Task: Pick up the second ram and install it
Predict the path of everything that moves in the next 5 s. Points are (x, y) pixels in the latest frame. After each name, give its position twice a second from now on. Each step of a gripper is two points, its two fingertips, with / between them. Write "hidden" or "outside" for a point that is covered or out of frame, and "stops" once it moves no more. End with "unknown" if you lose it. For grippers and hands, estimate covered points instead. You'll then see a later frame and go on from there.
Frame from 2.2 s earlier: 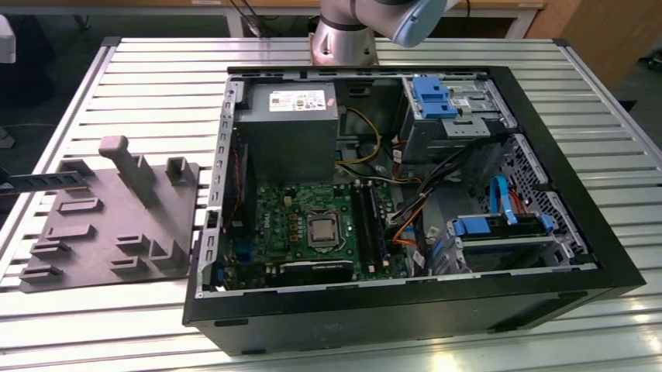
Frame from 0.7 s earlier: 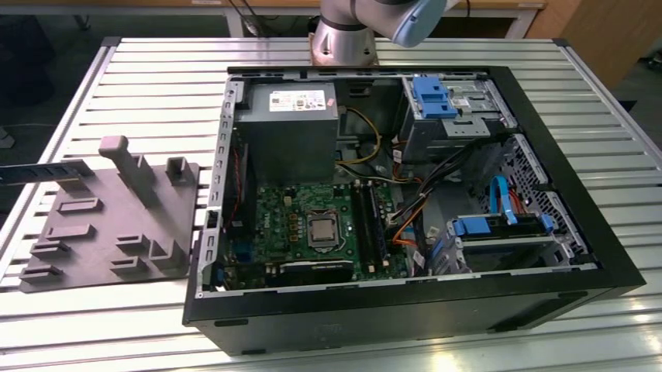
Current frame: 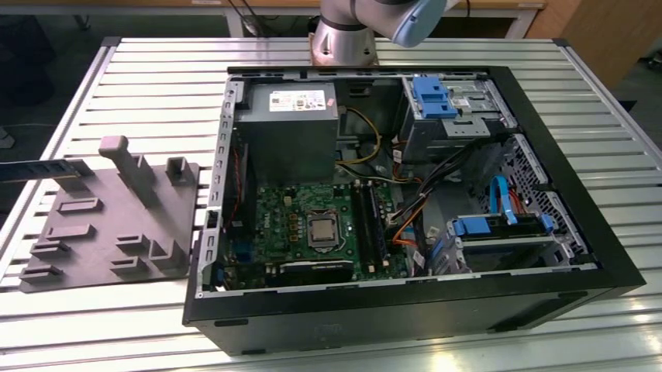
dark blue RAM stick: (5, 172) (2, 169) (0, 166) (0, 164) (0, 161) (0, 158) stops

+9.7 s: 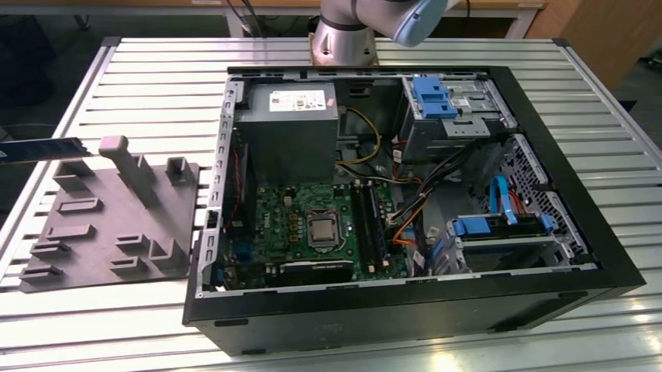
dark blue RAM stick: (6, 152) (11, 152) (14, 152) (17, 152) (19, 152) (22, 151) (26, 151) (30, 151) (34, 151) (37, 151) (40, 151)
gripper: outside outside outside outside outside outside (3, 145)/(3, 146) (8, 145)/(7, 146) (11, 145)/(11, 146) (14, 144)/(14, 146) (18, 144)/(17, 145)

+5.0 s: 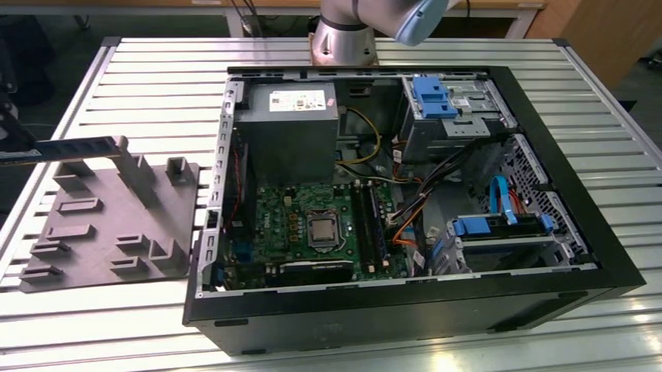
dark blue RAM stick: (40, 151) (44, 151) (48, 151) (52, 151) (55, 151) (59, 151) (64, 151) (69, 150) (76, 150) (82, 149) (89, 149)
gripper: (18, 144)/(17, 145) (21, 144)/(21, 145) (25, 144)/(25, 145) (29, 144)/(28, 145) (32, 144)/(32, 145) (36, 144)/(36, 145) (41, 143)/(40, 145) (46, 143)/(45, 144) (51, 143)/(50, 144) (58, 143)/(57, 144) (66, 143)/(65, 144)

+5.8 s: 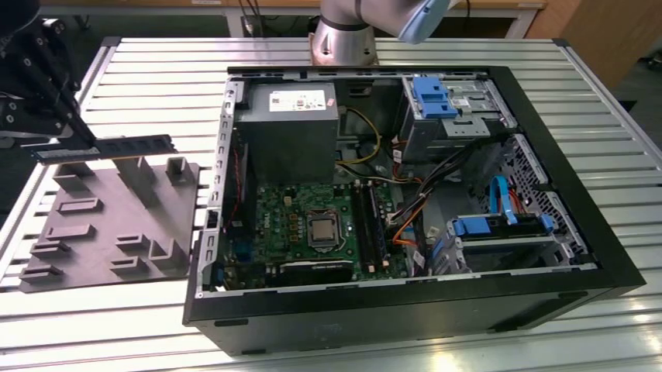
dark blue RAM stick: (99, 149) (106, 149) (112, 149) (117, 148) (122, 148) (127, 148) (131, 148) (136, 147) (140, 147) (145, 147) (149, 147)
gripper: (79, 142)/(78, 143) (85, 142)/(85, 143) (91, 142)/(91, 143) (97, 141)/(96, 143) (102, 141)/(102, 142) (107, 141)/(107, 142) (112, 141)/(111, 142) (116, 140)/(116, 142) (120, 140)/(120, 141) (125, 140)/(125, 141) (130, 140)/(129, 141)

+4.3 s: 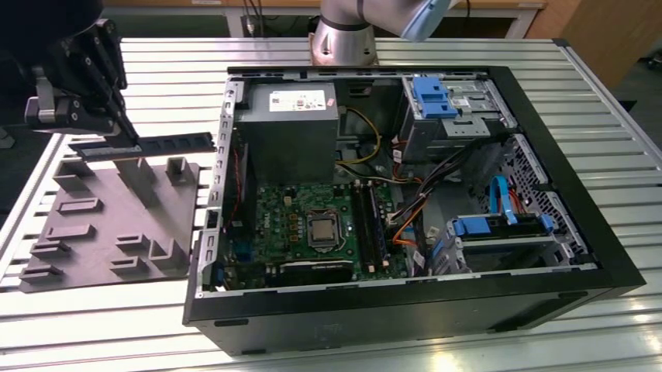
dark blue RAM stick: (143, 147) (147, 147) (152, 147) (157, 147) (161, 147) (165, 147) (170, 146) (175, 146) (180, 146) (185, 145) (189, 145)
gripper: (123, 140)/(123, 141) (128, 140)/(128, 141) (132, 140)/(132, 141) (137, 139)/(137, 141) (142, 139)/(142, 140) (147, 139)/(147, 140) (152, 139)/(152, 140) (157, 139)/(157, 140) (162, 138)/(162, 140) (167, 138)/(166, 139) (172, 138)/(171, 139)

